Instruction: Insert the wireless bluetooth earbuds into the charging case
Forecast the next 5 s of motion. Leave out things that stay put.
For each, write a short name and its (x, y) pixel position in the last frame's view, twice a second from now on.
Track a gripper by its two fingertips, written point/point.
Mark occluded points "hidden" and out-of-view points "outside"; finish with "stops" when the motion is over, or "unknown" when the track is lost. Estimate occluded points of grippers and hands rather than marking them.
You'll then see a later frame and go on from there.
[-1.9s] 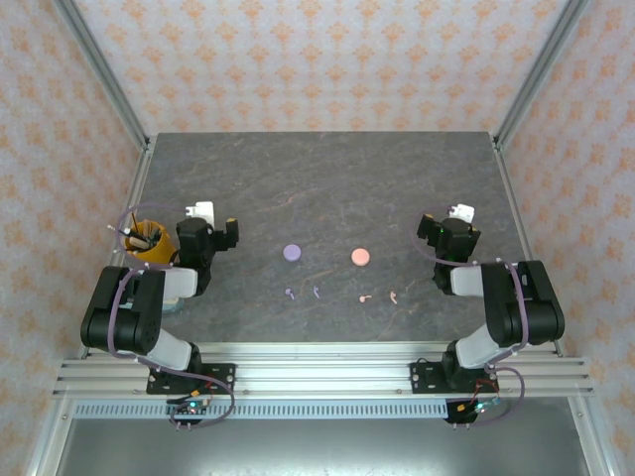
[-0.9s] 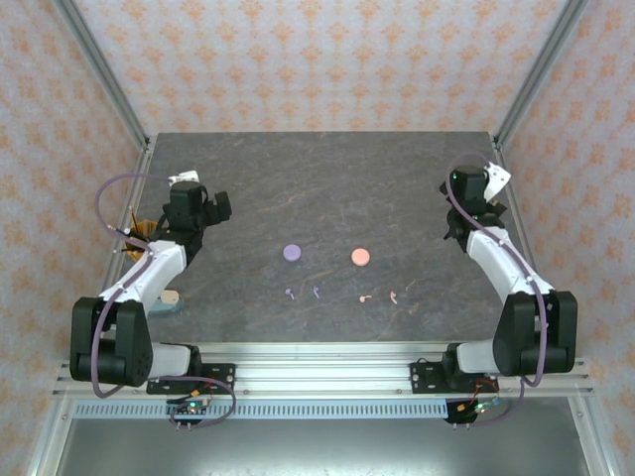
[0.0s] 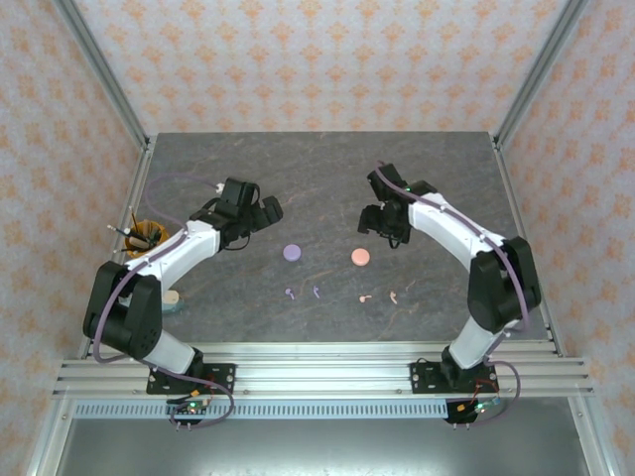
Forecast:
robot's left gripper: (243, 224)/(273, 210) (262, 221)/(289, 203) (271, 216)/(299, 199) (274, 216)/(302, 200) (276, 216)/(304, 200) stops
robot's right gripper: (368, 229)/(394, 235) (356, 242)/(382, 248) (351, 251)/(376, 257) (350, 256)/(375, 261) (341, 255)/(365, 260) (341, 250)/(367, 251) (335, 247)/(361, 245) (335, 257)/(359, 257) (339, 256)/(365, 255) (338, 262)/(363, 257) (341, 264)/(362, 259)

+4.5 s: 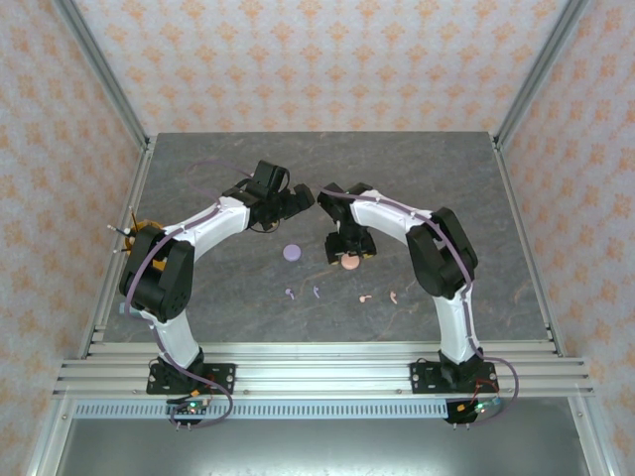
pink charging case: (349, 261) (350, 261) (351, 261) (357, 259) (362, 257) (361, 257) (362, 257) (371, 248) (377, 233) (375, 222) (372, 218)
robot's left gripper: (280, 217)/(308, 201) (280, 217)/(308, 201) (280, 217)/(308, 201) (280, 217)/(308, 202) (279, 215)/(307, 199) (279, 211)/(307, 195) (282, 212)/(311, 197) (294, 220)/(322, 205) (309, 224)/(335, 211) (337, 233)/(356, 225) (353, 225)/(366, 219)
robot's right gripper: (338, 262)/(363, 257) (341, 264)/(362, 259) (344, 262)/(363, 259) (354, 257)/(373, 258) (353, 257)/(374, 258) (353, 258)/(372, 258) (356, 257)/(372, 258) (365, 245)/(379, 250) (374, 230)/(386, 239) (371, 217)/(381, 228) (366, 215)/(374, 227)

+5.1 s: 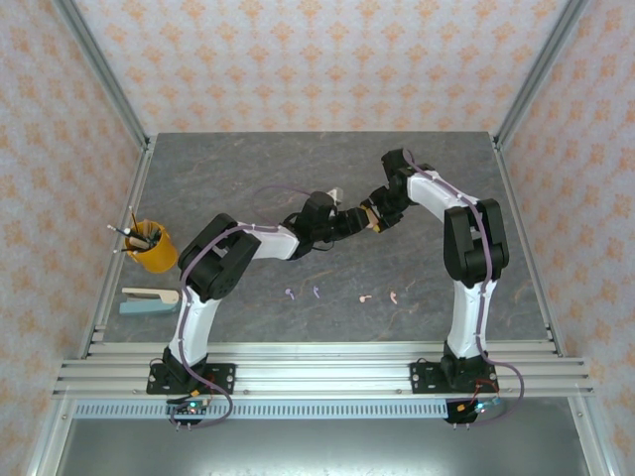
pink charging case: (371, 217) (370, 216) (370, 216) (370, 215) (367, 214) (358, 210) (357, 209) (359, 205) (360, 201) (359, 196) (358, 195)
robot's left gripper: (355, 225)/(368, 219) (361, 222)/(372, 217) (363, 222)/(371, 218) (366, 220)/(372, 217) (367, 220)/(371, 218) (354, 210)/(358, 209) (354, 215)/(358, 214) (356, 209)/(360, 208) (358, 200)/(361, 199) stops
robot's right gripper: (365, 214)/(374, 226) (364, 213)/(372, 225) (364, 214)/(371, 226) (364, 212)/(372, 224) (365, 205)/(377, 224) (385, 200)/(398, 219) (373, 199)/(385, 214) (364, 206)/(376, 219) (375, 211)/(385, 224) (376, 198)/(385, 209) (368, 193)/(377, 203)

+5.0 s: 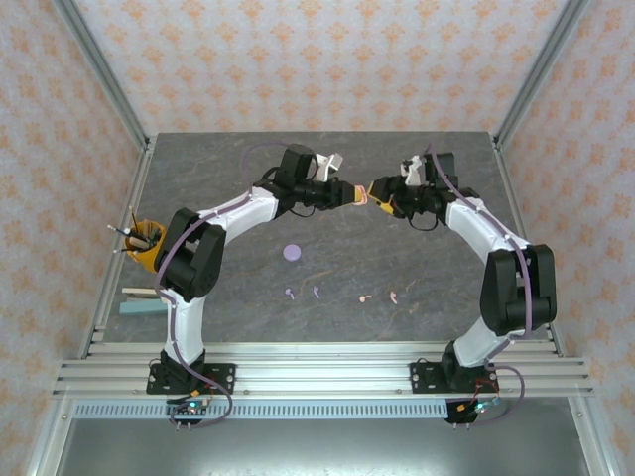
pink charging case: (358, 195) (358, 195) (358, 195) (360, 193) (363, 192) (364, 190) (363, 190) (365, 190) (372, 191) (382, 200) (382, 204)
robot's left gripper: (356, 199)/(359, 198) (356, 199)/(359, 198) (356, 199)/(359, 197) (362, 196)/(365, 195) (363, 196)/(366, 195) (363, 195)/(366, 194) (362, 196)/(365, 195) (361, 195)/(365, 194) (356, 197)/(368, 193) (342, 193)/(360, 190) (331, 210)/(350, 209)
robot's right gripper: (368, 193)/(377, 202) (367, 200)/(375, 208) (368, 201)/(376, 209) (376, 196)/(381, 203) (372, 197)/(377, 203) (370, 197)/(374, 202) (369, 196)/(371, 198) (370, 198)/(370, 198) (379, 200)/(379, 200) (391, 210)/(391, 210) (393, 215)/(393, 215)

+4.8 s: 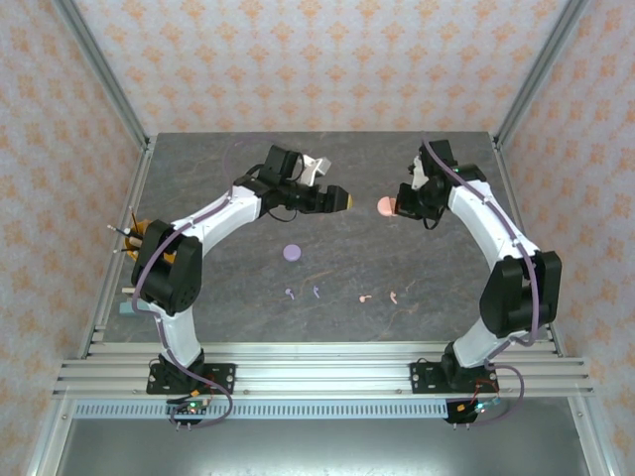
pink charging case: (387, 206) (374, 201) (364, 199) (359, 201) (356, 203) (356, 203) (355, 203) (355, 203) (355, 203) (355, 192) (353, 168)
robot's left gripper: (331, 206)/(350, 204) (344, 208)/(357, 210) (348, 211)/(358, 211) (350, 201)/(357, 200) (351, 206)/(357, 204) (354, 206)/(357, 204) (354, 211)/(356, 209) (356, 211)/(359, 209) (357, 211)/(359, 210) (356, 211)/(358, 210) (352, 179)/(357, 180)
robot's right gripper: (399, 212)/(399, 212) (384, 207)/(384, 207) (374, 202)/(374, 202) (370, 203)/(370, 203) (366, 205)/(367, 205) (366, 205)/(366, 205) (365, 205)/(365, 205) (365, 204)/(365, 204) (365, 204)/(365, 204) (374, 190)/(388, 190) (394, 213)/(409, 219)

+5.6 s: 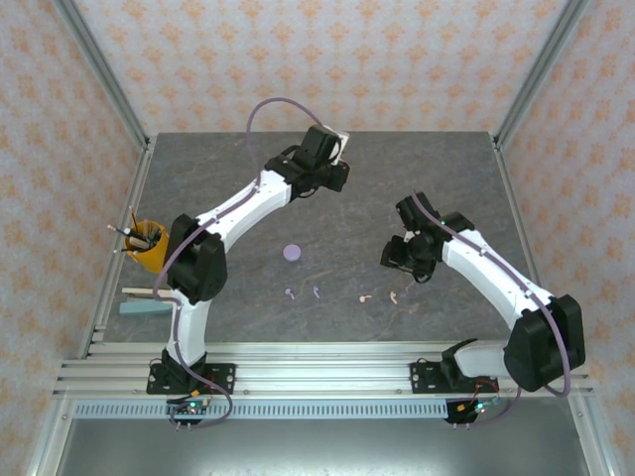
pink charging case: (339, 167) (325, 178) (333, 186) (322, 177) (315, 171) (311, 167) (306, 162) stops
pink earbud: (364, 298) (364, 298) (364, 298) hidden hidden hidden hidden (355, 284) stops
robot's left gripper: (336, 169)/(342, 172) (318, 181)/(324, 182) (337, 193)/(342, 197) (326, 180)/(331, 183) (317, 174)/(322, 177) (314, 170)/(319, 173) (308, 164)/(314, 167) stops
robot's right gripper: (388, 263)/(404, 269) (397, 276)/(413, 282) (371, 288)/(385, 288) (356, 301)/(369, 300) (352, 306)/(366, 305) (349, 302)/(362, 301) (337, 281)/(350, 280) (346, 274)/(361, 273) (349, 283)/(363, 282) (347, 286)/(362, 285) (349, 276)/(364, 275)

